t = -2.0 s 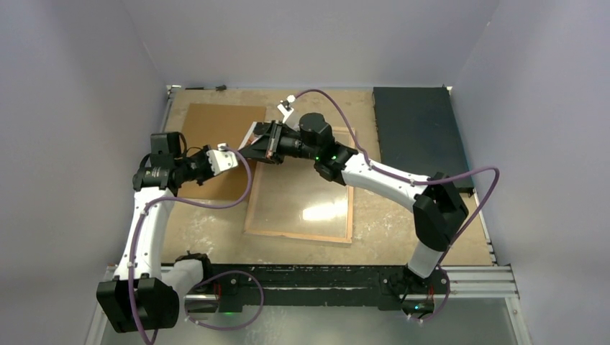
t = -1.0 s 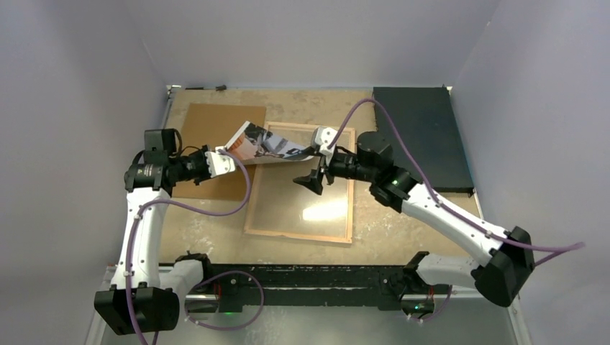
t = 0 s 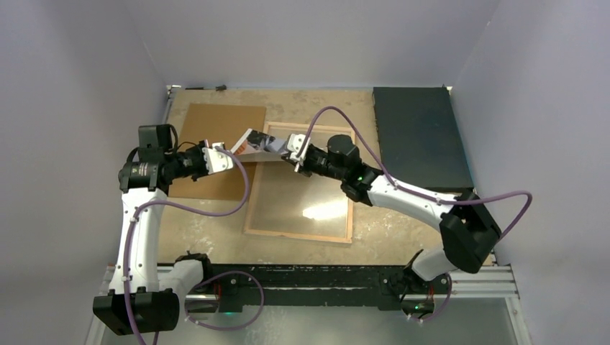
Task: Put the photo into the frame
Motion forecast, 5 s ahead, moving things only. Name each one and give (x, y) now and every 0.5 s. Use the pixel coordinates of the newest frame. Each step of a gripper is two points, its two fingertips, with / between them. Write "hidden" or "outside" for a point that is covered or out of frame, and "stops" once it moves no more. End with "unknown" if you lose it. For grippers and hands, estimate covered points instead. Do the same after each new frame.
photo print with white back: (264, 147) (275, 148) (284, 155) (297, 168) (299, 173) (301, 177) stops
robot's left gripper: (223, 158)/(223, 158) (177, 90)/(209, 105) (138, 88)/(175, 86) (171, 119)/(201, 126) (190, 141)/(214, 152) (192, 144)/(216, 155) (193, 145)/(217, 156) (194, 146)/(217, 158) (194, 151)/(217, 162) (178, 135)/(203, 145) (151, 147)/(176, 150)
robot's right gripper: (281, 156)/(281, 156) (286, 137)/(286, 137) (302, 129)/(302, 129) (329, 145)/(329, 145) (330, 146)/(330, 146) (334, 150)/(334, 150) (338, 154)/(338, 154) (336, 154)/(336, 154) (335, 147)/(357, 155) (294, 128)/(320, 129) (223, 157)/(247, 149)

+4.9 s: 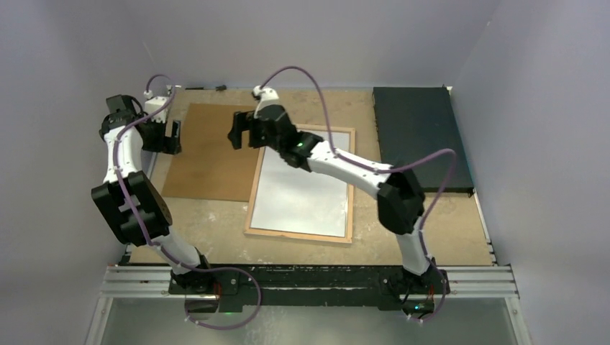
photo print with white back: (302, 181) (302, 181) (302, 181) (307, 182) (318, 184) stops
wooden picture frame: (302, 182) (302, 182) (302, 182) (307, 182) (318, 184) stops
robot's left gripper: (157, 146)/(181, 149) (143, 147)/(168, 150) (143, 152)/(168, 154) (142, 152)/(167, 155) (147, 160)/(165, 162) (156, 157)/(170, 159) (164, 158)/(172, 160) (170, 161)/(173, 162) (169, 166)/(171, 166) (170, 170)/(170, 170) (184, 172)/(185, 172)
robot's right gripper: (230, 136)/(256, 131) (222, 181)/(244, 171) (228, 183)/(250, 174) (233, 181)/(256, 174) (237, 174)/(261, 170) (234, 166)/(257, 166) (234, 163)/(254, 170) (234, 168)/(247, 179) (230, 158)/(239, 167) (233, 154)/(240, 161) (224, 165)/(230, 170)

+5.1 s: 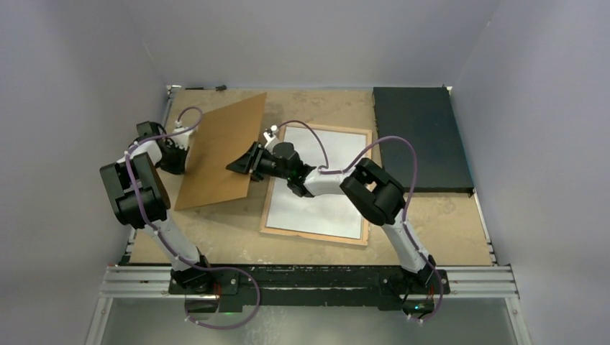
brown backing board: (220, 153) (223, 149) (225, 117) (223, 117) (220, 118) (222, 120) (227, 125) (236, 139) (233, 136) (255, 115) (283, 101)
robot's left gripper: (185, 173)/(186, 173) (177, 146)/(195, 160) (190, 143)/(200, 174) (201, 151)/(204, 168) (202, 147)/(203, 148) (196, 132)/(196, 133) (199, 133)/(200, 134) (207, 147)/(208, 148) (206, 133)/(208, 137) (158, 51)/(190, 80) (160, 78)/(192, 93)
robot's right gripper: (228, 166)/(234, 170) (240, 167)/(240, 167) (238, 136)/(238, 136) (240, 133)/(240, 133) (240, 136)/(241, 138) (258, 126)/(268, 125) (294, 149)/(306, 120) (273, 150)/(280, 122) (271, 139)/(271, 139) (275, 125)/(275, 125) (308, 85)/(308, 85)

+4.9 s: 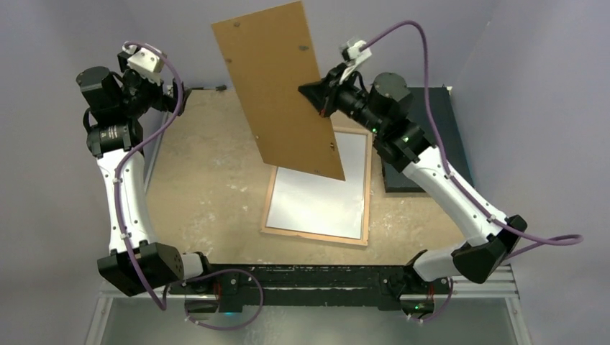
brown backing board: (279, 93) (310, 154) (319, 160) (322, 164) (322, 167) (321, 170) (320, 172) stops
robot's left gripper: (157, 72)/(189, 88) (184, 124)/(207, 135) (193, 141)/(214, 152) (205, 153)/(224, 164) stops
robot's right gripper: (301, 85)/(301, 85) (330, 128)/(330, 128) (345, 137)/(345, 137) (350, 141)/(350, 141) (349, 149)/(349, 149) (348, 152)/(348, 152) (347, 153)/(347, 153) (347, 156)/(347, 156) (346, 157)/(346, 157) (344, 153)/(345, 155) (339, 156)/(353, 167)

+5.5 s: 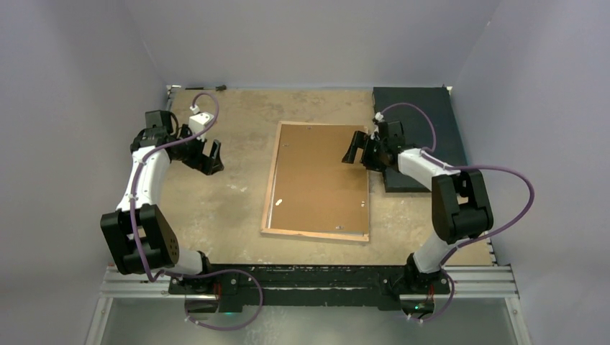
robot's left gripper: (203, 155)/(223, 167) (204, 156)/(223, 168) (204, 157)/(224, 169) (222, 161)/(239, 173) (257, 184)/(264, 186) (264, 180)/(268, 181) stops
robot's right gripper: (343, 160)/(364, 166) (338, 163)/(361, 167) (340, 159)/(364, 162) (343, 163)/(366, 167) (313, 169)/(325, 169) (288, 174)/(306, 176) (270, 200)/(288, 198) (263, 200)/(279, 199) (261, 202)/(278, 201) (259, 201)/(275, 200) (257, 201)/(272, 200)

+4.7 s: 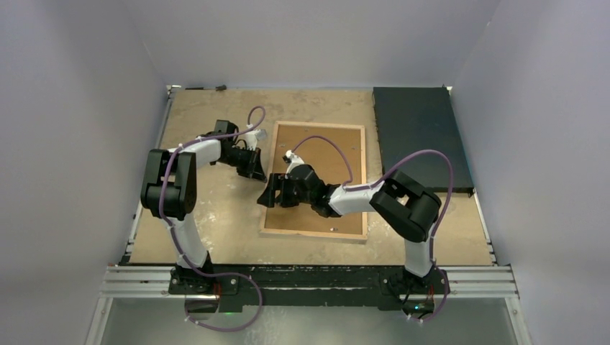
robot's left gripper: (266, 180)/(267, 180) (266, 180)/(267, 180) (266, 180)/(267, 180) (266, 181)/(266, 181) (264, 183)/(265, 183) (264, 183)/(264, 184) (264, 184)/(264, 184) (262, 159)/(266, 159) (269, 156)/(272, 155) stops
robot's right gripper: (258, 201)/(274, 200) (257, 202)/(271, 200) (254, 204)/(267, 202) (258, 200)/(272, 196) (259, 209)/(273, 207) (257, 205)/(271, 204) (256, 205)/(269, 204) (270, 160)/(287, 159) (275, 143)/(292, 143) (273, 139)/(289, 140) (271, 140)/(286, 140)

